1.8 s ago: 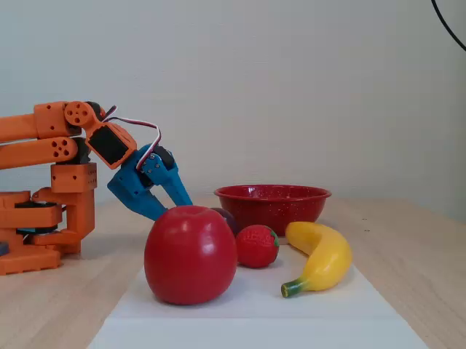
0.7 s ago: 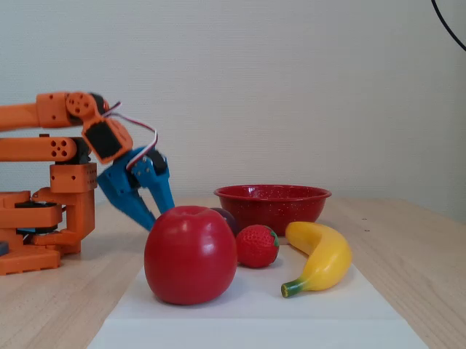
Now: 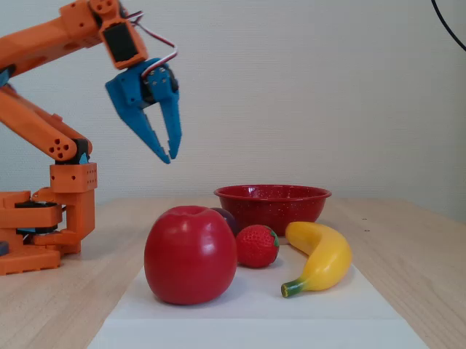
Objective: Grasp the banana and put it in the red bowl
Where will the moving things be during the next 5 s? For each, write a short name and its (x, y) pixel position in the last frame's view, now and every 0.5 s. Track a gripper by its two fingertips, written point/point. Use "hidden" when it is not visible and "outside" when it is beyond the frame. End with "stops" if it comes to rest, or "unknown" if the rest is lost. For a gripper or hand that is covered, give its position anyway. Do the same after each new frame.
yellow banana: (322, 256) (322, 256) (322, 256) (322, 256) (322, 256) (322, 256) (319, 256) (315, 257) (314, 257) (309, 229) (298, 175)
blue robot gripper: (168, 163)/(173, 159) (209, 155)/(221, 150) (244, 156)/(271, 150) (258, 197)/(329, 178) (276, 228)/(367, 200) (284, 251)/(376, 222) (291, 260)/(367, 241) (303, 260)/(351, 255) (305, 260)/(348, 258) (301, 231)/(346, 231) (291, 175)/(339, 173)

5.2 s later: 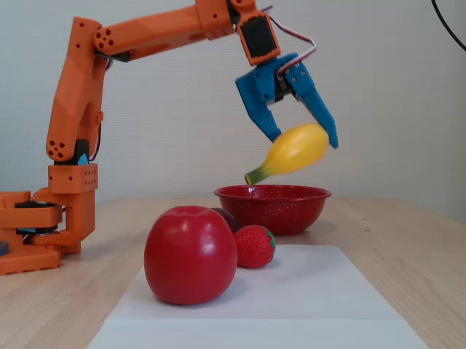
yellow banana: (293, 151) (275, 137) (267, 154) (263, 180) (285, 185) (268, 186) (262, 184) stops
blue robot gripper: (287, 151)/(336, 148) (267, 143)/(304, 133) (260, 164)/(291, 150) (256, 191)/(282, 174) (253, 181)/(285, 165) (250, 141)/(256, 138) (241, 107)/(245, 102) (228, 145)/(231, 140) (214, 184)/(217, 178) (204, 210)/(207, 205) (199, 219)/(203, 214)

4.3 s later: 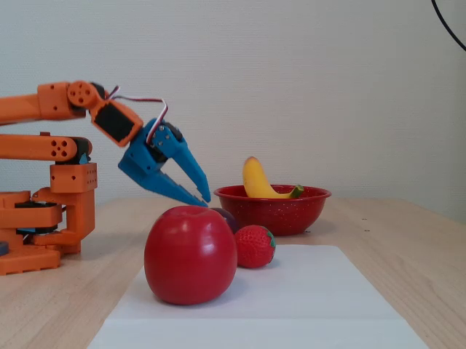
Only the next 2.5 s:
blue robot gripper: (206, 207)/(209, 201) (201, 215)/(205, 210) (196, 224)/(200, 219) (191, 233)/(196, 228) stops

